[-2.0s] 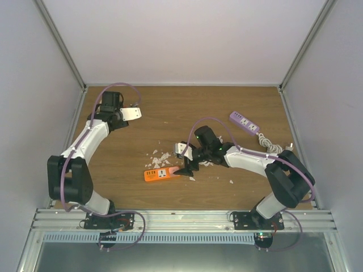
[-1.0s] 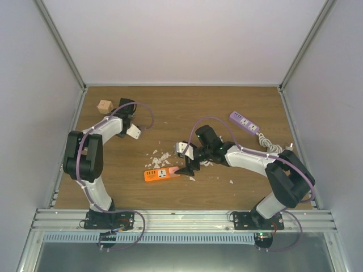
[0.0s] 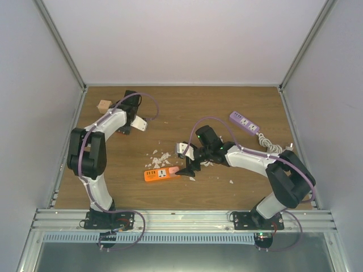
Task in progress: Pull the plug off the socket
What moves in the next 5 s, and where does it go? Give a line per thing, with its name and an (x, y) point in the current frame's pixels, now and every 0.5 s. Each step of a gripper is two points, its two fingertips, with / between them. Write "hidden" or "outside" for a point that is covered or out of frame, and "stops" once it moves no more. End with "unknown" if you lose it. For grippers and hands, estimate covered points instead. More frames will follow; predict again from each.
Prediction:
pink plug: (174, 171) (174, 171) (174, 171) (174, 171) (174, 171) (173, 170) (173, 169) (177, 160) (185, 137) (186, 131) (182, 131)
robot's left gripper: (128, 112)/(122, 129) (132, 103)/(134, 124) (147, 140)/(151, 156) (157, 162)/(160, 174) (159, 165)/(162, 176) (163, 169)/(165, 178) (165, 170)/(167, 179) (165, 160)/(168, 174) (166, 134)/(172, 152) (180, 127)/(186, 143) (183, 127)/(187, 136)
robot's right gripper: (176, 173)/(175, 154) (178, 171)/(177, 151) (178, 172)/(176, 154) (176, 175)/(174, 162) (175, 176)/(174, 168) (175, 174)/(174, 169) (174, 173)/(173, 168) (178, 164)/(178, 158) (186, 138)/(187, 135) (185, 131)/(187, 129) (183, 131)/(185, 130)

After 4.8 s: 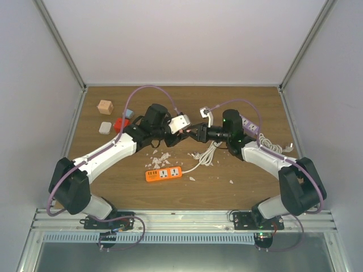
pink plug: (185, 131) (175, 130) (146, 134) (123, 143) (118, 148) (118, 149) stops
orange power strip: (164, 174) (164, 174) (164, 174) (164, 174) (164, 174) (164, 174) (164, 174) (171, 178) (178, 182) (186, 185) (193, 181)
bundled white cord of the orange strip: (209, 153) (209, 153) (209, 153) (209, 153) (209, 153) (209, 153) (209, 153) (211, 152) (214, 151) (216, 149) (217, 143)
robot's left gripper: (183, 127)/(187, 137) (175, 127)/(180, 136) (141, 134)/(147, 140) (118, 147)/(125, 151) (115, 150)/(122, 154) (112, 148)/(125, 155) (112, 148)/(126, 156) (111, 142)/(125, 150) (111, 139)/(125, 148) (110, 134)/(125, 142) (112, 130)/(127, 140)
robot's right gripper: (183, 131)/(185, 130) (181, 134)/(188, 128) (182, 145)/(187, 131) (173, 163)/(175, 147) (157, 171)/(159, 153) (148, 175)/(149, 158) (145, 183)/(144, 171) (169, 194)/(165, 183) (199, 190)/(197, 175) (208, 161)/(215, 148) (214, 159)/(222, 151)

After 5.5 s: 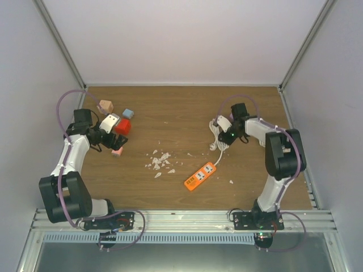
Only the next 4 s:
orange power strip: (200, 176) (212, 158) (213, 157) (213, 157) (227, 153) (253, 144) stops
bundled white cord of the orange strip: (218, 137) (212, 118) (211, 116) stops
robot's left gripper: (112, 130)/(127, 140) (112, 130)/(127, 140) (113, 130)/(127, 140) (114, 130)/(128, 139) (115, 130)/(129, 140) (117, 130)/(131, 140) (121, 110)/(137, 122) (149, 111)/(164, 126) (150, 129)/(164, 142)
robot's right gripper: (220, 140)/(223, 136) (213, 119)/(216, 114) (199, 124)/(204, 111) (196, 165)/(197, 152) (213, 168)/(216, 156) (240, 157)/(246, 146) (234, 124)/(243, 109) (223, 125)/(233, 109) (220, 137)/(230, 121)

